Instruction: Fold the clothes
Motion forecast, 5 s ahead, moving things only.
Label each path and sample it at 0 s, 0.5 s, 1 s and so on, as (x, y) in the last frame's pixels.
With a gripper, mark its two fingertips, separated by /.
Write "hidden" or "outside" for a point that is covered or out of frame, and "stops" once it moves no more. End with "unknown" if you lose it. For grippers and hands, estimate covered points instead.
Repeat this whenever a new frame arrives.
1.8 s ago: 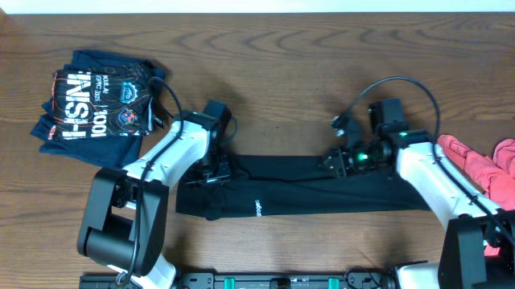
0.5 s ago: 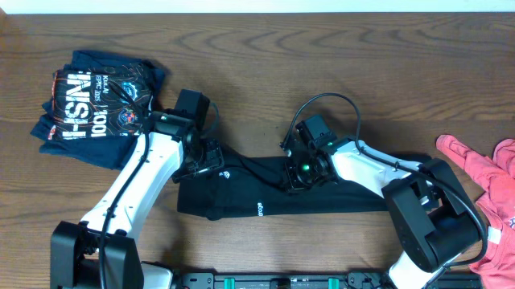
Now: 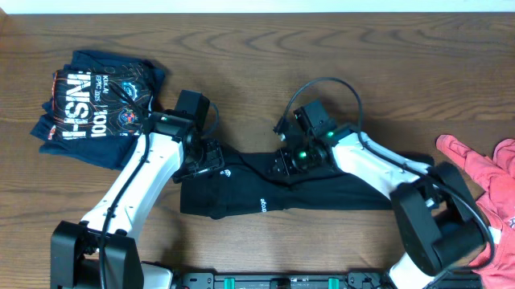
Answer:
black polo shirt: (302, 182) (302, 182) (302, 182) (298, 181) (295, 181) (291, 181) (291, 181) (292, 181) (295, 180) (303, 180) (297, 180)
robot's left gripper: (191, 171)/(218, 163) (202, 169)/(225, 164) (203, 182)/(229, 178) (196, 185)/(221, 181) (184, 181)/(210, 177) (179, 179)/(205, 176) (179, 179)/(205, 176) (179, 179)/(205, 176) (178, 180)/(205, 177) (176, 170)/(206, 165) (177, 169)/(208, 164)
robot's right gripper: (267, 171)/(273, 170) (259, 188)/(264, 186) (276, 201)/(281, 199) (298, 198)/(306, 197) (305, 206)/(315, 205) (346, 169)/(373, 169) (398, 165)/(426, 171) (402, 173)/(414, 175) (417, 174)/(421, 175) (429, 170)/(432, 172) (382, 164)/(385, 164)

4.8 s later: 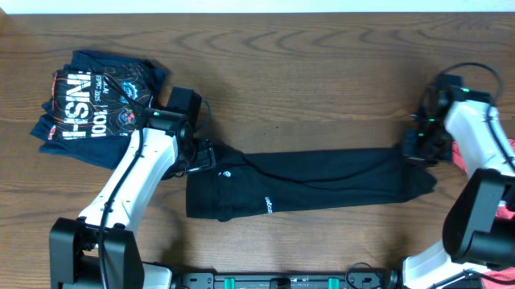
black polo shirt: (302, 180) (291, 181) (280, 181) (280, 181) (280, 181) (274, 183) (269, 184) stops
robot's right gripper: (411, 164)/(413, 165) (347, 166)/(351, 166) (324, 169)/(329, 169) (324, 170)/(336, 169) (331, 181)/(331, 181) (320, 183)/(320, 183) (314, 186)/(314, 186) (299, 188)/(304, 187) (314, 177)/(323, 175) (347, 165)/(351, 165) (342, 178)/(353, 177)

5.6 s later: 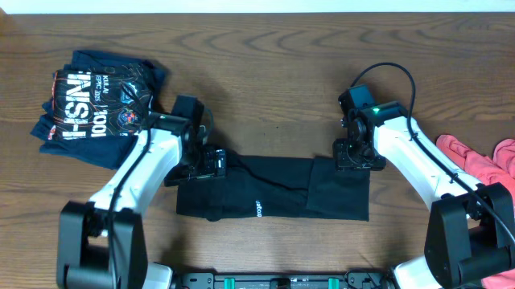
black polo shirt: (271, 187) (277, 188) (260, 180) (243, 172) (269, 181) (272, 182) stops
robot's left gripper: (187, 179)/(223, 175) (212, 189)/(222, 188) (191, 175)/(193, 174) (197, 154)/(199, 154) (257, 166)/(258, 166) (267, 171)/(271, 172) (267, 172)/(282, 174) (245, 148)/(270, 150) (208, 145)/(233, 143) (221, 159)/(246, 159) (229, 162)/(253, 161)
robot's right gripper: (340, 166)/(363, 166) (340, 166)/(364, 166) (355, 165)/(378, 167) (355, 166)/(378, 167) (355, 168)/(379, 169) (355, 169)/(379, 170) (355, 169)/(379, 169) (354, 168)/(378, 169) (321, 164)/(339, 161) (315, 170)/(333, 167) (314, 171)/(331, 168)

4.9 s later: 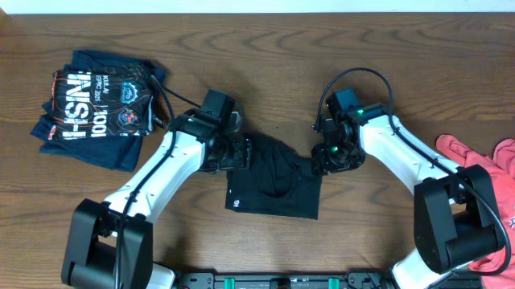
black polo shirt: (272, 178) (272, 177) (272, 177) (275, 181) (276, 179) (277, 180) (277, 180) (282, 183) (287, 186) (285, 185) (281, 184)
robot's left gripper: (228, 161)/(252, 161) (239, 164)/(252, 163) (266, 171)/(267, 171) (315, 183)/(315, 183) (302, 174)/(311, 178) (248, 147)/(261, 149) (246, 154)/(259, 155) (246, 154)/(259, 155) (244, 150)/(264, 152) (234, 152)/(257, 155) (223, 188)/(246, 189)
robot's right gripper: (314, 171)/(331, 168) (315, 172)/(331, 169) (322, 171)/(340, 170) (342, 163)/(360, 165) (334, 166)/(354, 166) (318, 165)/(336, 167) (312, 165)/(329, 166) (324, 208)/(324, 208) (330, 207)/(339, 208) (325, 186)/(337, 187) (331, 153)/(347, 152)

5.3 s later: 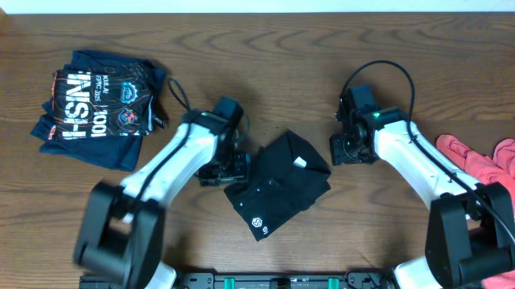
black polo shirt: (278, 184) (278, 184) (279, 176) (282, 168) (283, 167) (284, 167) (284, 168) (283, 168) (282, 166) (282, 166) (236, 142)
robot's left gripper: (220, 181)/(247, 180) (227, 160)/(253, 161) (240, 182)/(258, 186) (245, 179)/(261, 183) (265, 174)/(277, 178) (269, 184)/(281, 188) (264, 192)/(277, 193) (236, 175)/(262, 178) (221, 142)/(254, 142) (254, 148)/(280, 149) (273, 153)/(274, 153)
robot's right gripper: (333, 157)/(352, 156) (308, 189)/(325, 189) (307, 189)/(318, 188) (309, 156)/(324, 155) (308, 162)/(310, 162) (296, 188)/(297, 188) (307, 186)/(308, 186) (307, 186)/(308, 186) stops

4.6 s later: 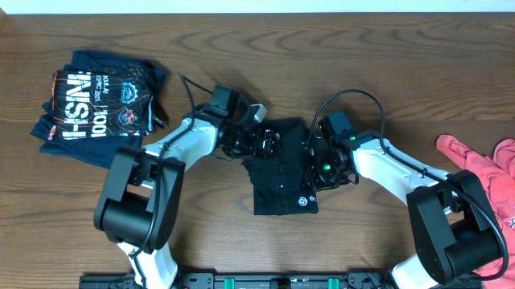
black polo shirt: (282, 166) (224, 136) (166, 107) (109, 77) (107, 87) (102, 95) (93, 97) stops
robot's left gripper: (261, 151)/(283, 153) (266, 147)/(268, 147) (162, 79)/(165, 79) (95, 72)/(98, 71) (69, 85)/(85, 77) (28, 98)/(60, 73) (151, 75)/(187, 71) (186, 149)/(222, 149) (160, 138)/(207, 148) (136, 157)/(189, 169) (137, 157)/(189, 169)
robot's right gripper: (304, 186)/(310, 186) (306, 184)/(314, 183) (341, 177)/(350, 178) (341, 177)/(351, 178) (341, 177)/(352, 178) (339, 177)/(354, 179) (321, 151)/(353, 152) (346, 132)/(381, 135) (393, 141)/(442, 144) (398, 165)/(449, 168) (390, 198)/(438, 202)

